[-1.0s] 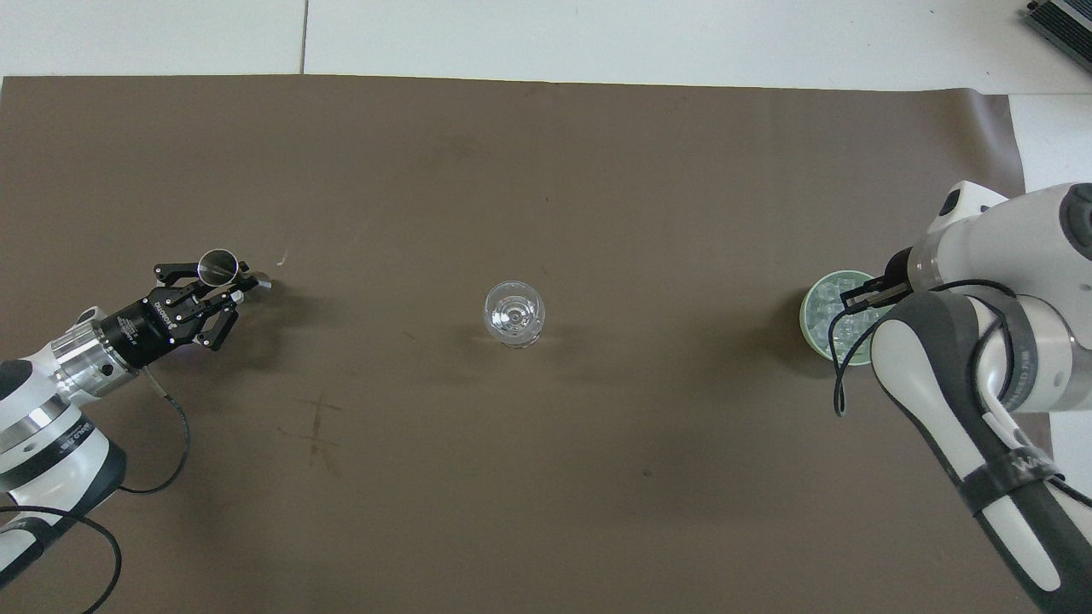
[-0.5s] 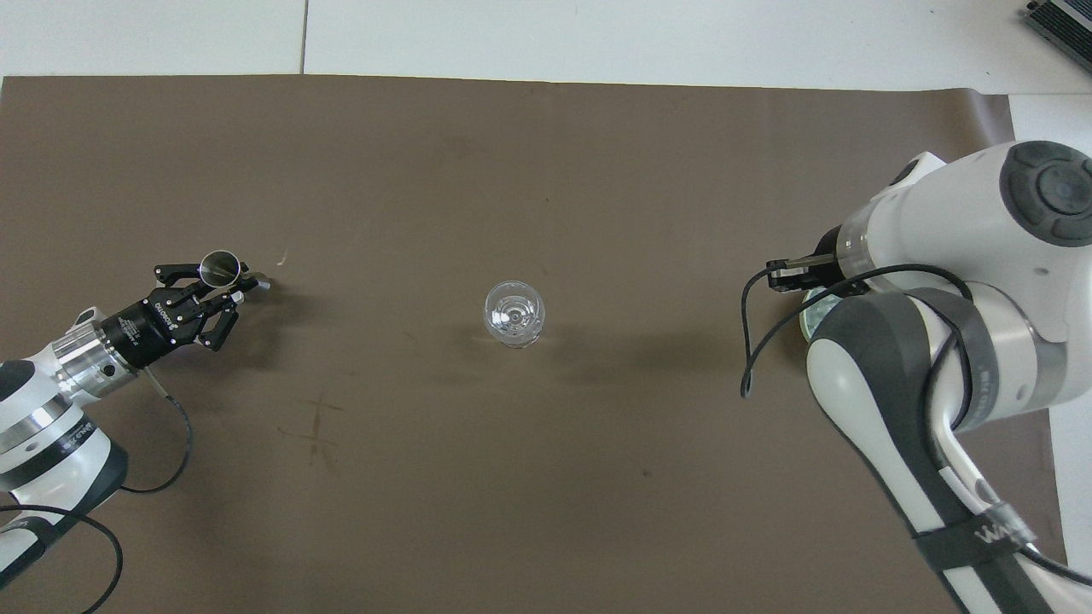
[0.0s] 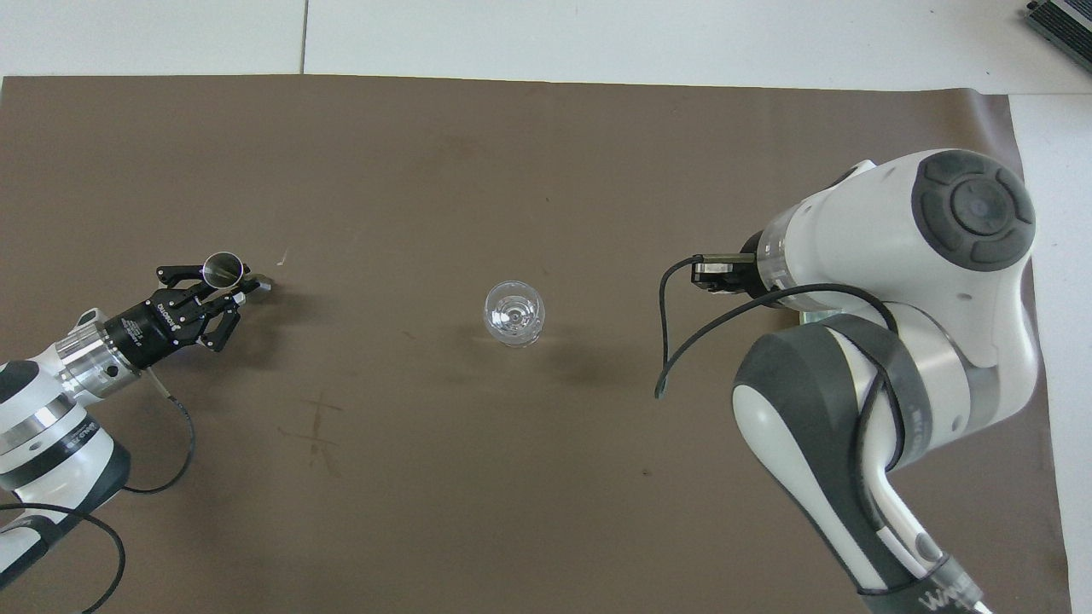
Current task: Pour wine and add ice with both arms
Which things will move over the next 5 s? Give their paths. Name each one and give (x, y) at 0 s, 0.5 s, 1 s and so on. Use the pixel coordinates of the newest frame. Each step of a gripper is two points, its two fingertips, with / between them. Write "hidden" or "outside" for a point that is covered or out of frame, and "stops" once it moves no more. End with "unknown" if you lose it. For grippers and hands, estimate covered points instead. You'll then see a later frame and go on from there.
robot's left gripper: (250, 268)/(258, 279) (247, 262)/(264, 286) (225, 248)/(260, 297) (226, 252)/(258, 306) (221, 258)/(245, 315) (212, 271)/(223, 331) (193, 268)/(191, 327) (165, 261)/(150, 318) (139, 250)/(105, 299) (122, 230)/(69, 265) (104, 209)/(32, 232)
robot's right gripper: (703, 288)/(686, 286) (586, 307)/(569, 303) (546, 294)/(529, 289) (534, 300)/(517, 295) (518, 302)/(502, 297) (518, 297)/(502, 292) (520, 296)/(501, 290) (529, 293)/(488, 282) (600, 259)/(527, 241) (732, 229)/(656, 207) (811, 249)/(728, 221)

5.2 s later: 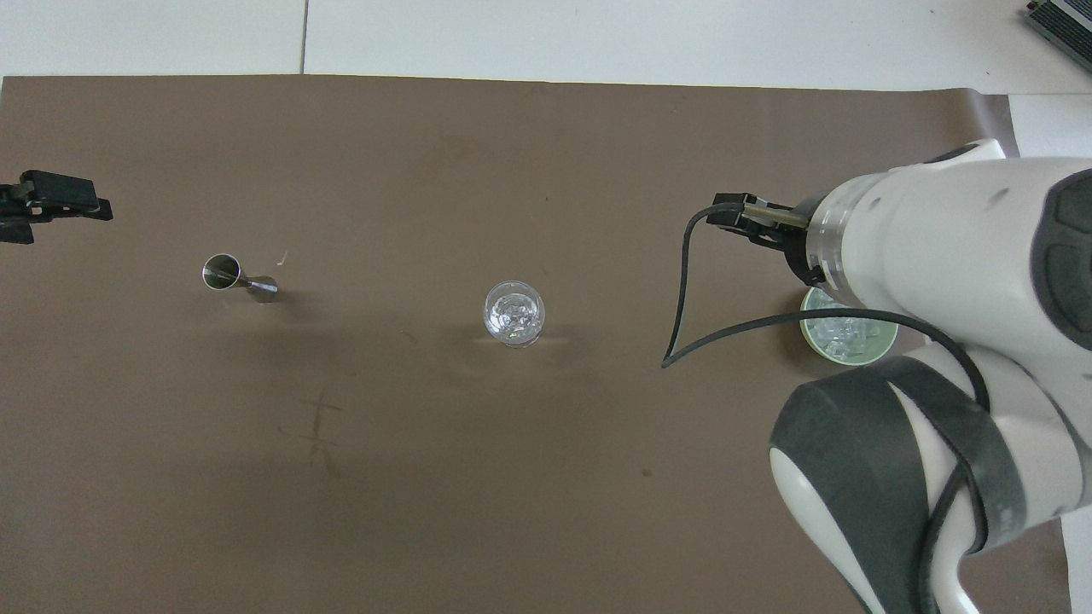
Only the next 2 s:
robot's left gripper: (101, 214)/(25, 236) (80, 249)/outside (76, 278)/outside (71, 281)/outside (70, 282)/outside
robot's right gripper: (841, 252)/(757, 221) (973, 264)/(882, 236) (1076, 289)/(979, 268) (1075, 303)/(978, 287) (1062, 328)/(967, 312)

